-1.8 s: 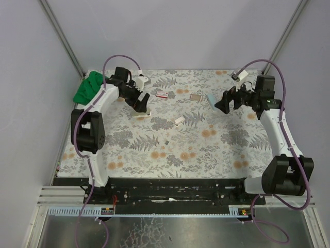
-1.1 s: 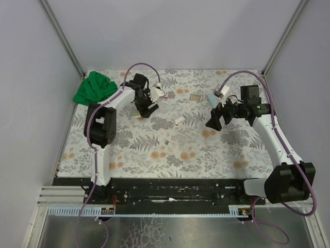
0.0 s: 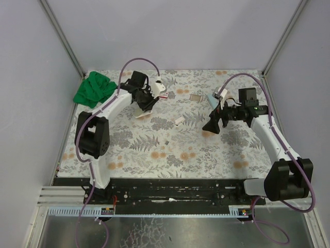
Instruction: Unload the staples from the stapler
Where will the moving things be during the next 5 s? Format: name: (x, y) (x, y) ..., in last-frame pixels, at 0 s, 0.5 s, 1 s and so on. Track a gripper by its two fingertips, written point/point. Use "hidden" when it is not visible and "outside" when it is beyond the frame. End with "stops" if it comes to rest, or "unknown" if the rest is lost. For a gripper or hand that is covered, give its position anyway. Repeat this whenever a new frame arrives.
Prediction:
beige stapler: (143, 113) (147, 118) (157, 118) (164, 119) (166, 119) (166, 120) (167, 120) (169, 119) (170, 119) (171, 114) (173, 109)
robot's left gripper: (149, 105)/(151, 109) (152, 110)/(154, 113) (160, 105)/(162, 108) (168, 109)/(169, 112) (169, 109)/(170, 113) (169, 110)/(171, 113) (170, 110)/(172, 114) (170, 110)/(171, 113) (168, 108)/(170, 112) (162, 105)/(164, 109) (152, 104)/(158, 112)
robot's right gripper: (202, 128)/(209, 116) (194, 120)/(199, 113) (183, 112)/(187, 112) (179, 109)/(180, 112) (176, 113)/(177, 115) (175, 114)/(176, 116) (173, 117)/(173, 118) (172, 118)/(172, 118) (175, 116)/(175, 116) (181, 112)/(181, 112) (187, 106)/(187, 106)

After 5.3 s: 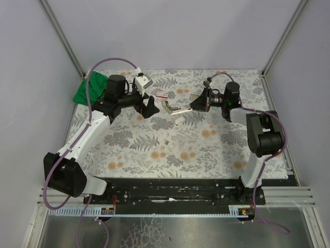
beige stapler: (176, 109) (178, 111) (181, 114) (185, 115) (190, 113) hidden hidden (185, 121) (181, 124) stops
robot's left gripper: (150, 98)/(160, 110) (150, 100)/(159, 112) (149, 98)/(158, 109) (160, 99)/(171, 109) (178, 114)/(189, 122) (183, 112)/(194, 117) (183, 117)/(194, 121) (175, 117)/(185, 121) (172, 118)/(180, 124) (170, 118)/(178, 125) (167, 116)/(174, 128)
robot's right gripper: (187, 107)/(187, 107) (188, 111)/(188, 111) (192, 107)/(192, 107) (189, 113)/(189, 113) (193, 110)/(193, 110) (195, 114)/(195, 114) (196, 113)/(196, 112) (194, 111)/(194, 111) (192, 114)/(192, 114) stops

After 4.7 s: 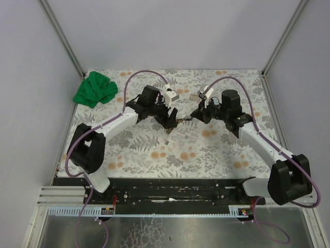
beige stapler: (177, 124) (181, 124) (181, 124) (183, 123) (185, 122) (186, 121) (184, 121) (183, 121) (183, 121) (182, 121) (180, 119)
robot's left gripper: (169, 117)/(177, 125) (165, 117)/(172, 130) (163, 119)/(169, 133) (164, 120)/(171, 133) (173, 117)/(180, 132) (170, 118)/(176, 133) (170, 123)/(171, 127) stops

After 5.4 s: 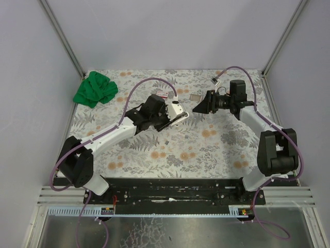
beige stapler: (178, 118) (168, 114) (153, 109) (145, 107) (144, 108) hidden hidden (143, 108) hidden hidden hidden
robot's left gripper: (166, 122)/(168, 126) (158, 120)/(160, 123) (142, 113)/(145, 116) (137, 112)/(140, 115) (135, 112)/(138, 114) (135, 111)/(139, 114) (132, 104)/(143, 112) (131, 91)/(144, 100) (135, 101)/(148, 111) (147, 113)/(158, 125) (148, 116)/(156, 130)
robot's right gripper: (193, 110)/(196, 109) (194, 111)/(198, 109) (194, 111)/(198, 109) (194, 112)/(199, 110) (194, 113)/(199, 111) (194, 113)/(199, 111) (194, 114)/(201, 111) (202, 101)/(215, 96) (203, 100)/(216, 95) (190, 115)/(198, 104) (185, 123)/(184, 109)

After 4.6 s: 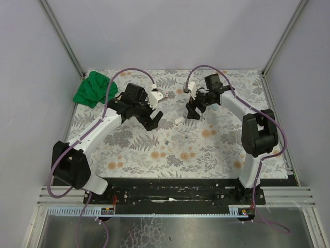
robot's left gripper: (149, 114)/(158, 127) (147, 116)/(154, 130) (146, 118)/(152, 132) (147, 119)/(153, 133) (147, 118)/(155, 129) (159, 110)/(167, 117) (166, 116)/(172, 120) (171, 121)/(173, 122) (171, 121)/(174, 123) (171, 118)/(174, 121) (173, 118)/(176, 121)
robot's right gripper: (188, 117)/(192, 106) (184, 128)/(181, 115) (181, 129)/(177, 118) (178, 125)/(177, 121) (181, 127)/(179, 123) (178, 125)/(178, 120) (175, 122)/(175, 118) (176, 123)/(176, 119) (178, 117)/(178, 113) (179, 119)/(179, 115) (178, 121)/(178, 116)

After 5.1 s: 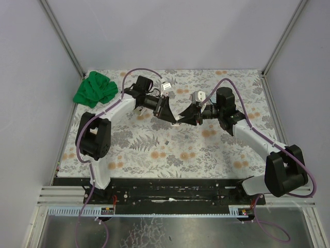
small white stapler: (177, 120) (177, 120) (178, 121) (176, 119) (169, 110) (171, 110) (172, 111) (173, 112) (173, 112) (175, 115) (177, 118)
robot's left gripper: (174, 120)/(177, 122) (176, 124)/(176, 124) (176, 124)/(176, 124) (174, 121)/(176, 121) (169, 112)/(172, 112) (168, 113)/(171, 113) (168, 113)/(170, 114) (166, 110)/(169, 111) (168, 109)/(170, 110) (167, 111)/(169, 112) (169, 114)/(171, 116)
robot's right gripper: (178, 121)/(178, 116) (179, 121)/(179, 117) (179, 122)/(179, 117) (177, 125)/(180, 109) (173, 113)/(183, 105) (169, 112)/(180, 106) (170, 114)/(182, 107) (174, 114)/(186, 107) (176, 114)/(186, 107) (175, 120)/(181, 112) (183, 120)/(188, 111)

